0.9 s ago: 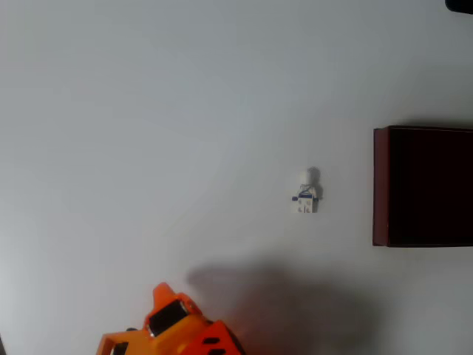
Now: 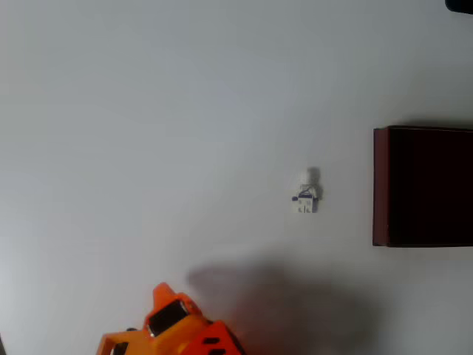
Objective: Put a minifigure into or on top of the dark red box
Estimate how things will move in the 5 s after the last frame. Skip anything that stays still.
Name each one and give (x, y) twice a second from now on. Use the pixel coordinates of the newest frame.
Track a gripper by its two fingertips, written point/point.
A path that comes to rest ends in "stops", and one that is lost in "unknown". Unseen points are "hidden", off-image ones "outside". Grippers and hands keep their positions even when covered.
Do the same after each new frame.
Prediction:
orange robot gripper: (163, 284)/(164, 291) (163, 284)/(164, 291) (200, 258)/(188, 274) (249, 234)/(228, 242) (295, 213)/(267, 213) (323, 204)/(295, 204) (323, 199)/(296, 199) (318, 198)/(296, 198) (315, 196)/(298, 196) (330, 194)/(313, 195) (389, 201)/(372, 202)

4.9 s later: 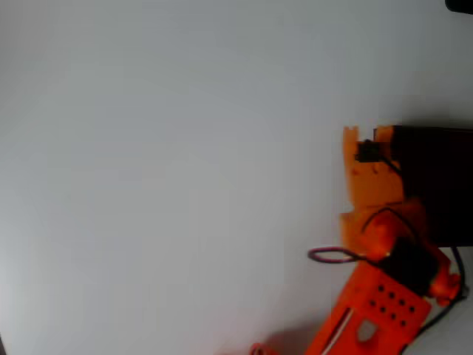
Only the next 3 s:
orange robot gripper: (381, 200)/(364, 201) (423, 206)/(406, 206) (385, 212)/(364, 232) (208, 257)/(205, 271) (183, 271)/(183, 281) (164, 281)/(166, 289) (164, 281)/(166, 289)

